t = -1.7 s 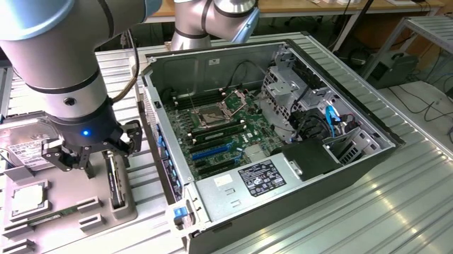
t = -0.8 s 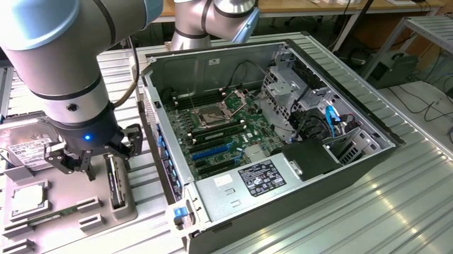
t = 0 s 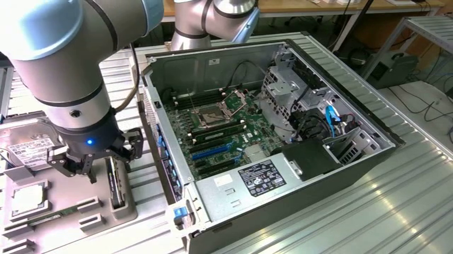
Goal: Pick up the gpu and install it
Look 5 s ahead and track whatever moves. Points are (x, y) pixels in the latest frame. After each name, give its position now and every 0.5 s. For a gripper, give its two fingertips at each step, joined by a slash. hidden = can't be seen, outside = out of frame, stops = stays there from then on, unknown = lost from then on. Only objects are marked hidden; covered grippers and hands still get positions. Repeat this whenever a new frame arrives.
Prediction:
gripper: (128, 169)/(97, 178) (128, 170)/(98, 179) (128, 170)/(98, 179) (127, 170)/(99, 179) (123, 172)/(104, 178) (122, 173)/(106, 177) stops

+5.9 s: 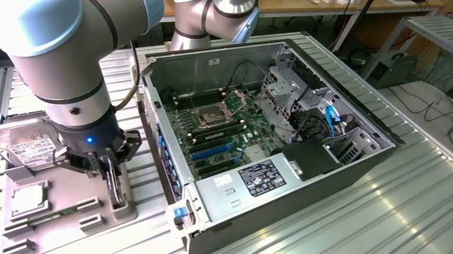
graphics card: (114, 179) (113, 178) (113, 177) (113, 176) (112, 175) (111, 173) (110, 171) (109, 169) (108, 167) (106, 163) (104, 158)
gripper: (118, 172)/(108, 174) (117, 171)/(107, 173) (117, 170)/(107, 173) (117, 169)/(107, 172) (117, 169)/(107, 171) (117, 168)/(106, 171) (116, 167)/(106, 170) (114, 162)/(104, 165) (113, 159)/(103, 162) (111, 155)/(100, 157) (110, 150)/(98, 153)

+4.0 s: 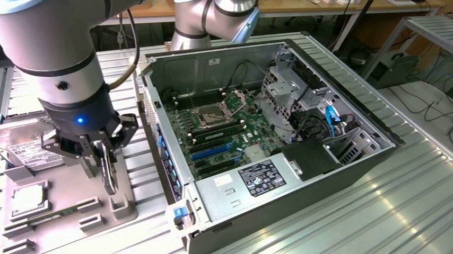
graphics card: (108, 167) (106, 163) (104, 158) (104, 157) (103, 155) (102, 154) (101, 152) (101, 152) (101, 150) (100, 148) (99, 146)
gripper: (113, 159)/(103, 162) (111, 155)/(100, 157) (110, 150)/(98, 153) (109, 148)/(97, 151) (108, 147)/(97, 150) (108, 146)/(96, 149) (108, 145)/(96, 148) (107, 144)/(95, 147) (107, 142)/(95, 145) stops

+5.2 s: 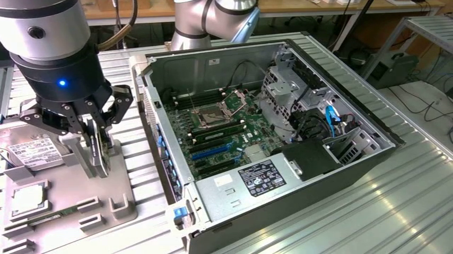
graphics card: (99, 145) (99, 144) (98, 143) (97, 141) (97, 140) (96, 139) (96, 138) (95, 137) stops
gripper: (105, 139)/(93, 142) (105, 137)/(92, 140) (104, 136)/(92, 139) (104, 135)/(91, 138) (103, 133)/(91, 136) (102, 132)/(90, 135) (102, 130)/(89, 133) (101, 129)/(89, 132) stops

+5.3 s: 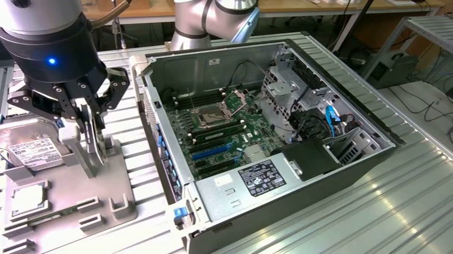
graphics card: (94, 133) (93, 131) (92, 129) (92, 127) (91, 126) (90, 125) (89, 124) (88, 123) stops
gripper: (100, 125)/(87, 128) (99, 123)/(86, 126) (99, 121)/(86, 124) (98, 120)/(85, 123) (98, 120)/(84, 122) (97, 119)/(83, 122) (96, 117)/(83, 120) (96, 116)/(82, 119) (95, 115)/(81, 118) stops

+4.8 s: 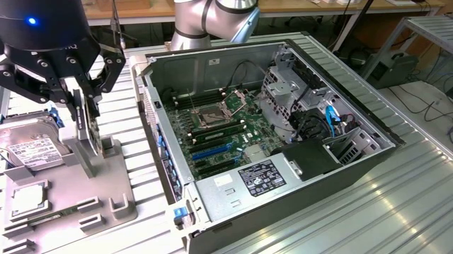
graphics card: (87, 121) (87, 120) (86, 119) (86, 119) (85, 117) (83, 114) (82, 112) (81, 110) (80, 108) (79, 105) (77, 103)
gripper: (94, 113)/(80, 116) (94, 112)/(79, 115) (94, 112)/(79, 115) (93, 111)/(78, 114) (92, 109)/(77, 112) (91, 106)/(76, 109) (90, 104)/(75, 107) (89, 101)/(74, 104) (88, 98)/(72, 101) (87, 96)/(71, 99) (86, 93)/(70, 96)

